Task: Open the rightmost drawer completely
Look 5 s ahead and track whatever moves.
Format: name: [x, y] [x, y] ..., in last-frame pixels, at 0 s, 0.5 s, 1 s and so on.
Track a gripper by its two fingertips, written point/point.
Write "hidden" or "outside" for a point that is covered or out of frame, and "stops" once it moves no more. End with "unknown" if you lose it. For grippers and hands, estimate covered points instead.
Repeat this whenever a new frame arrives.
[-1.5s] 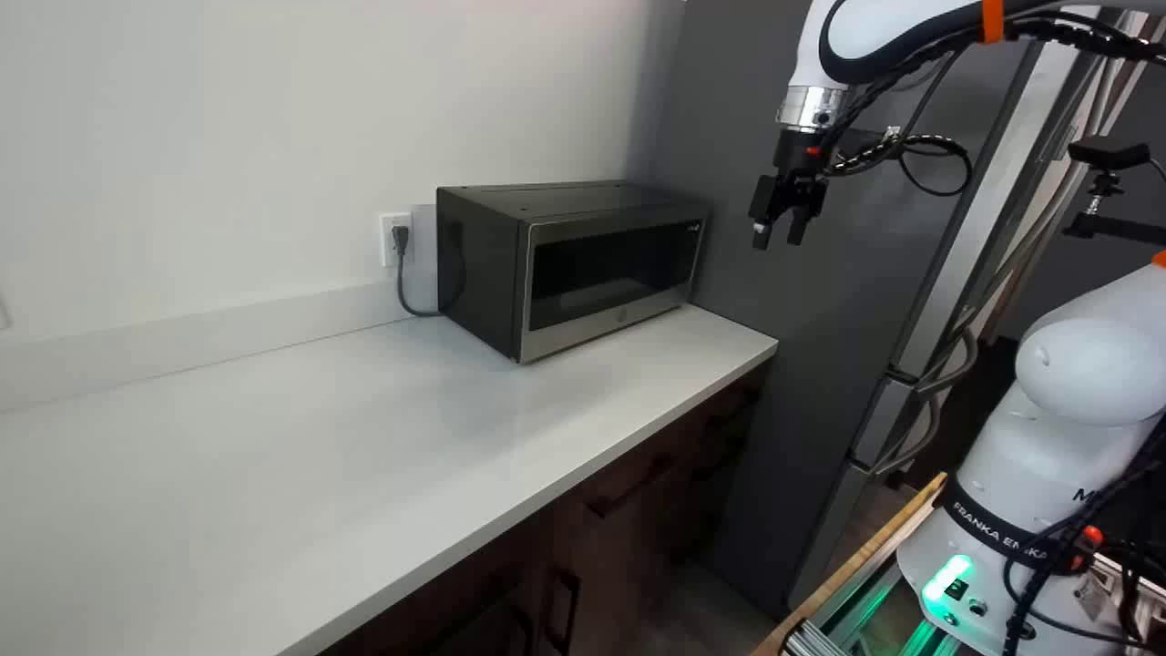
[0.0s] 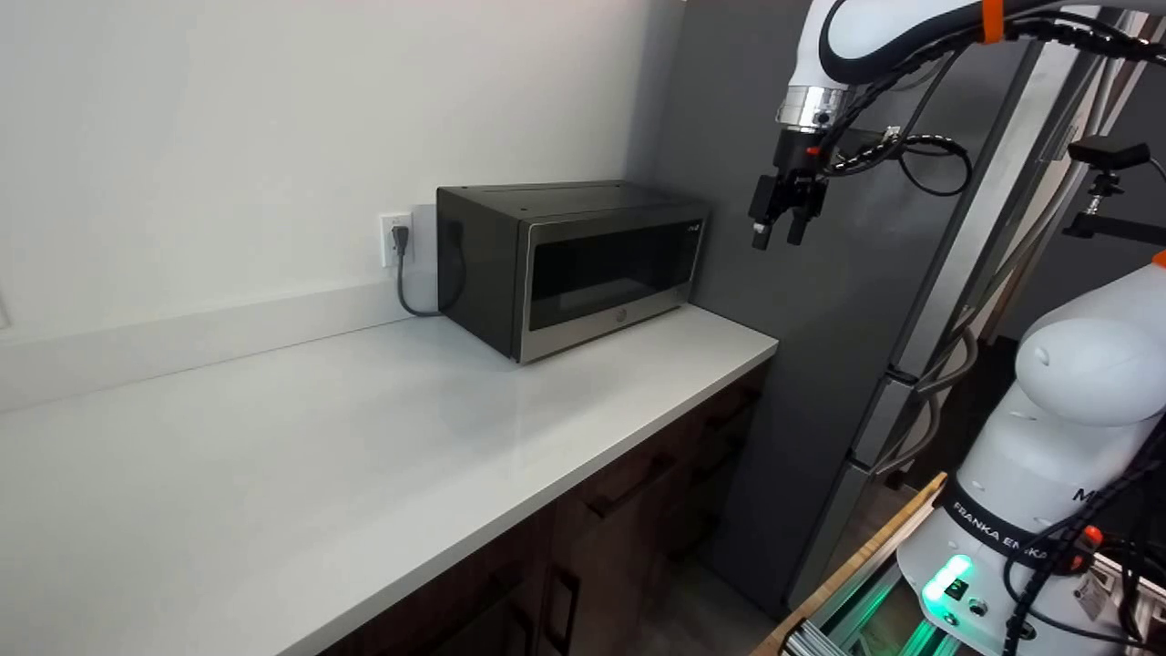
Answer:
gripper: [792, 243]/[761, 249] [792, 243]/[761, 249] [796, 265]/[761, 274] [795, 266]/[760, 274] [807, 299]/[766, 305] [816, 359]/[772, 358] [819, 377]/[774, 375] [819, 382]/[774, 380] [799, 415]/[756, 403] [773, 424]/[734, 409] [772, 430]/[735, 414]

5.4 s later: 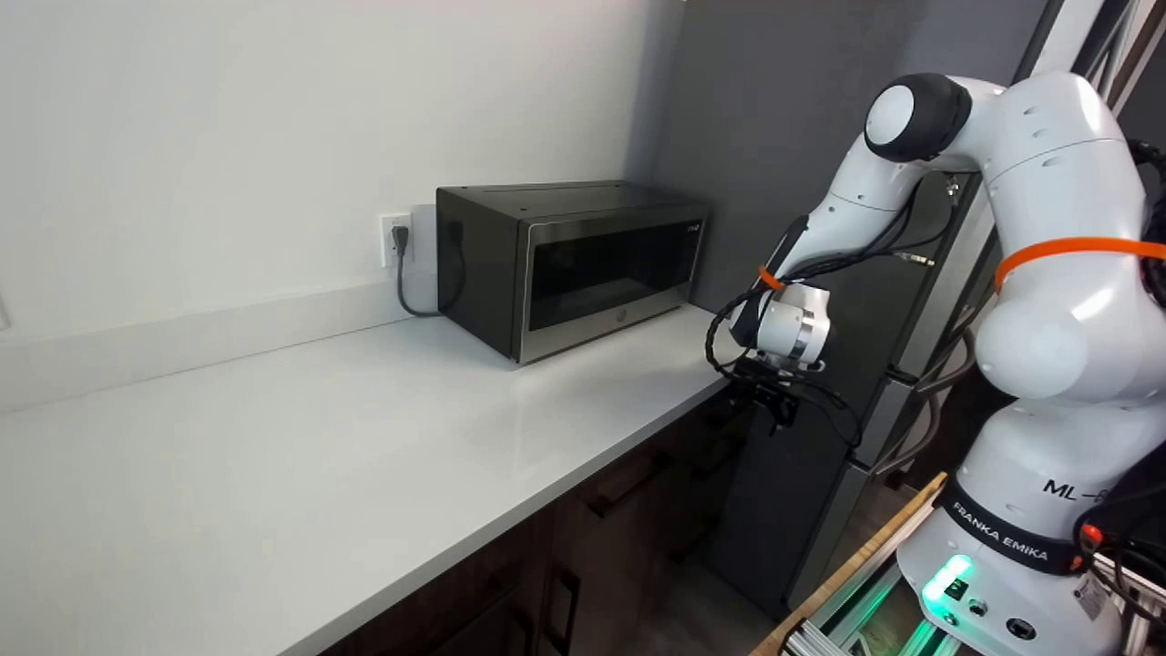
dark wooden drawer with white interior: [725, 403] [725, 403] [725, 403] [725, 403] [725, 403] [727, 406] [731, 412] [736, 416] [740, 419] stops
gripper: [769, 434]/[734, 415] [764, 436]/[731, 413] [754, 435]/[730, 416] [750, 431]/[733, 417] [750, 431]/[733, 418] [756, 434]/[739, 421] [770, 442]/[752, 428] [785, 450]/[766, 436] [802, 459]/[782, 444] [812, 465]/[792, 450] [812, 465]/[792, 450]

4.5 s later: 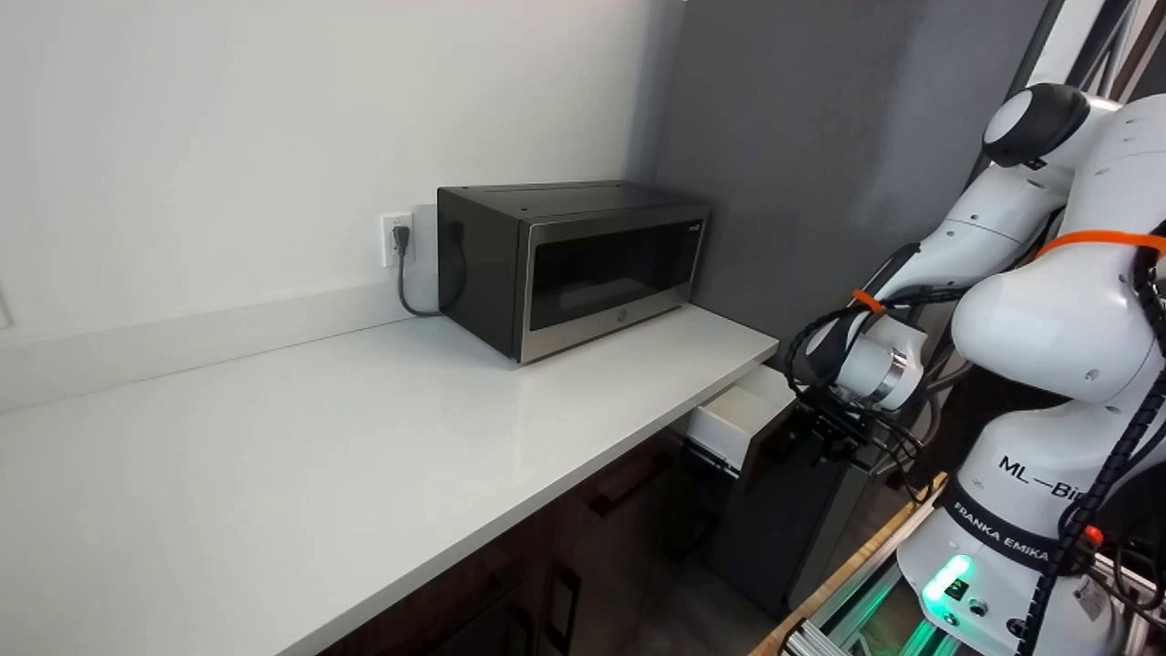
gripper: [812, 465]/[792, 450] [812, 465]/[792, 450] [815, 467]/[793, 450] [830, 475]/[795, 451] [832, 477]/[794, 450] [839, 479]/[802, 451] [852, 431]/[819, 403] [839, 417]/[806, 389] [841, 403]/[804, 379] [839, 393]/[798, 376] [830, 382]/[791, 374]

